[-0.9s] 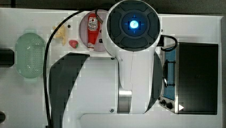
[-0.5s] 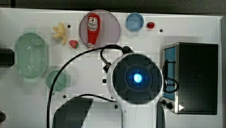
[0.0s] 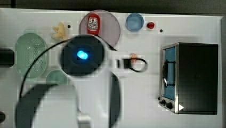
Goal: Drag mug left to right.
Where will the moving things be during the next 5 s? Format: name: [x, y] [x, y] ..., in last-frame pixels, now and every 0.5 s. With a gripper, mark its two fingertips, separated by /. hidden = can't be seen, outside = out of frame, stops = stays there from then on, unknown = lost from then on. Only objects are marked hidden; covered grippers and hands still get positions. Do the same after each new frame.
green mug: [57, 81] hidden hidden hidden hidden hidden [66, 79] [76, 77] [89, 75] [102, 74] [114, 74]
gripper: [109, 80]/[91, 65] [76, 86]/[59, 79] [70, 85]/[54, 80] [76, 80]/[61, 79] [76, 84]/[66, 84] [71, 81]/[66, 81] [78, 77]/[73, 77] [92, 76]/[87, 76] [104, 75]/[99, 75] [116, 75]/[111, 75] [128, 74]/[124, 74]

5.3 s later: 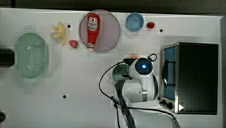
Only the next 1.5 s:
gripper: [135, 76]/[130, 76] [142, 77]/[133, 77] [140, 69]/[124, 63] [141, 60]/[120, 43]

